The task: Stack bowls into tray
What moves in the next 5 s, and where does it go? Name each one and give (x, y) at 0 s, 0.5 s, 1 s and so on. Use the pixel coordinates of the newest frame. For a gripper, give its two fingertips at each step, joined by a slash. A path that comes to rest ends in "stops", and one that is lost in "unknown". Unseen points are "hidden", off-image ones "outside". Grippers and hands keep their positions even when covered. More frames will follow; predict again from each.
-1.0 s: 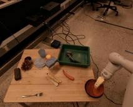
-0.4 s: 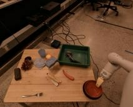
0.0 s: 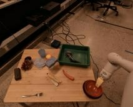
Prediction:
red and black bowl: (93, 89) (93, 84) (93, 77) (92, 70) (89, 67) (88, 66) (87, 63) (87, 60) (87, 58) (86, 58) (86, 57)
robot's right gripper: (96, 87)/(97, 87) (96, 82)/(97, 82) (96, 74)/(97, 74) (96, 67)/(96, 67) (93, 63)/(93, 62) (92, 61)/(92, 61) (91, 59)/(92, 59) (92, 56)/(93, 56) (92, 56)/(93, 56) (91, 56)/(92, 56) (90, 56)/(91, 56)

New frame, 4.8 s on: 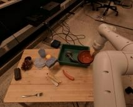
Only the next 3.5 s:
red and black bowl: (86, 57) (85, 57) (85, 56) (84, 57) (83, 57) (83, 57) (83, 57) (82, 57)
robot's right gripper: (91, 56)/(91, 56) (90, 56)/(91, 56) (90, 56)/(90, 56) (89, 56)/(90, 56) (88, 56)/(89, 56) (85, 56)/(91, 56) (83, 56)/(93, 56) (84, 56)/(94, 56)

